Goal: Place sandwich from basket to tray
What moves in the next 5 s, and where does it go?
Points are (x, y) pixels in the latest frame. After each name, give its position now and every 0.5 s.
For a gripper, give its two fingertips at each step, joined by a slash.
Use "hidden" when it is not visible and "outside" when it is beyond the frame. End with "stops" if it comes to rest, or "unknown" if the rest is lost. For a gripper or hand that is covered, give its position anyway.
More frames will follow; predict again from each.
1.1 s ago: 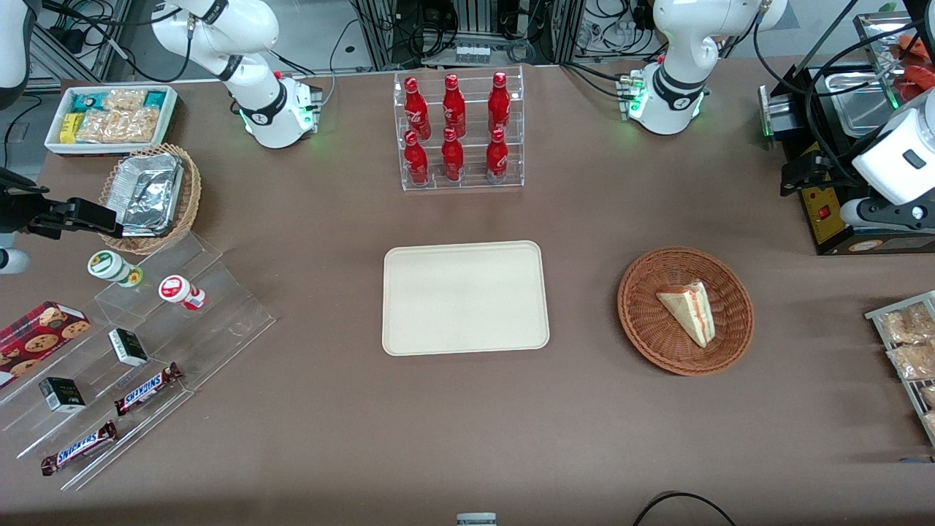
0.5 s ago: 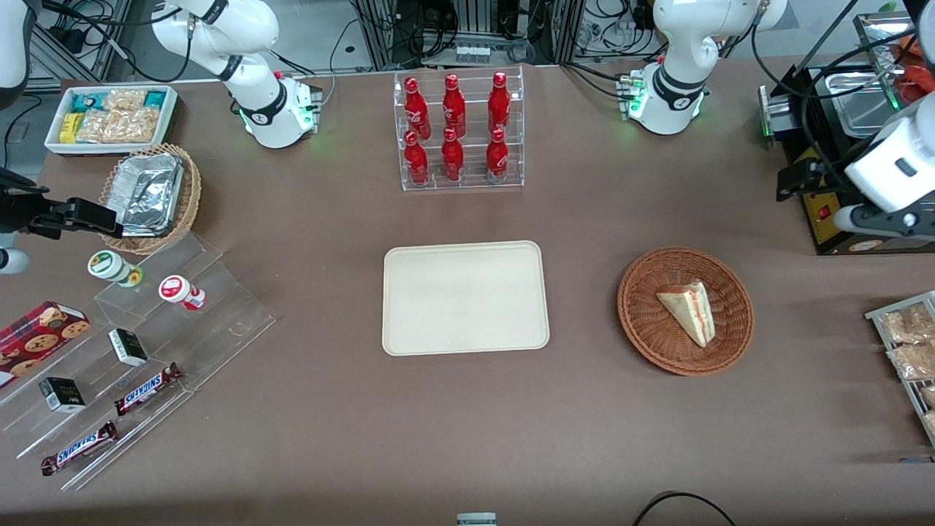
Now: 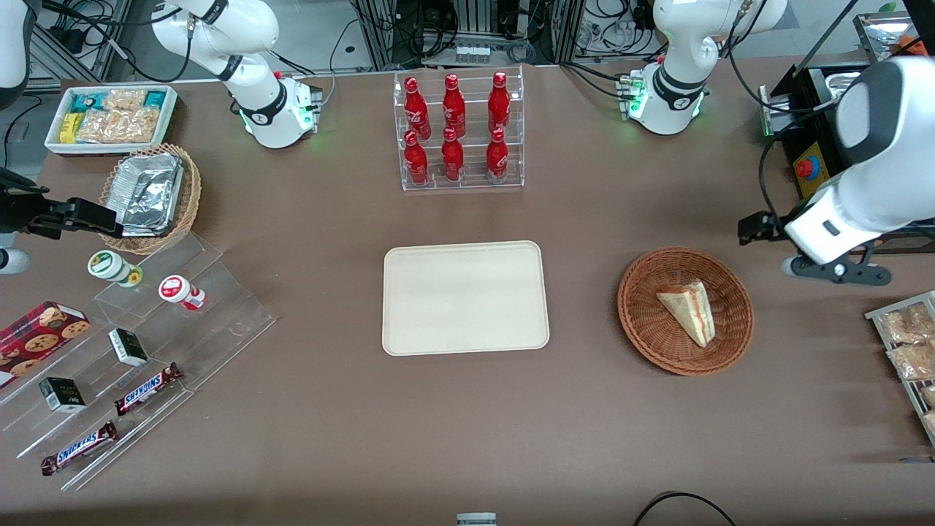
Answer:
triangular sandwich: (690, 311) (690, 311) (690, 311) (690, 311) (690, 311) (690, 311) (691, 311) (688, 310) (669, 308) (601, 304) (535, 300)
gripper: (743, 241)/(795, 247) (725, 271)/(774, 272) (710, 294)/(752, 284) (689, 302)/(726, 286) (683, 310)/(718, 292) (678, 309)/(712, 291) (681, 305)/(701, 293) (688, 298)/(697, 293) (669, 295)/(676, 292) (604, 283)/(611, 282) (531, 282)/(538, 282)

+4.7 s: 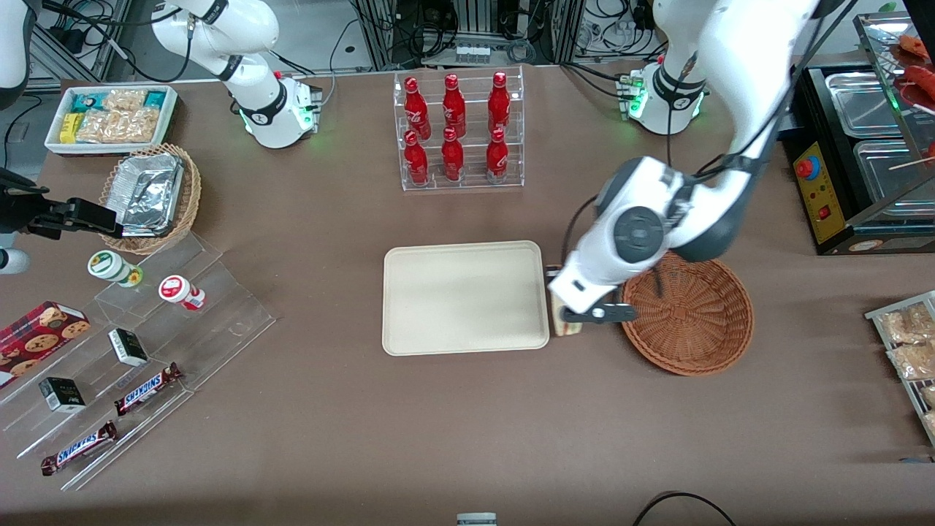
triangular sandwich: (564, 302) (509, 299) (472, 295) stops
gripper: (568, 283)/(575, 282) (501, 280)/(508, 279) (467, 276)/(473, 275) (466, 276)/(472, 275) (469, 277)/(475, 276) (462, 281)/(484, 277) (450, 282)/(490, 275) (470, 276)/(514, 266) (524, 282)/(572, 275) (591, 278)/(642, 278) (660, 252)/(713, 255)

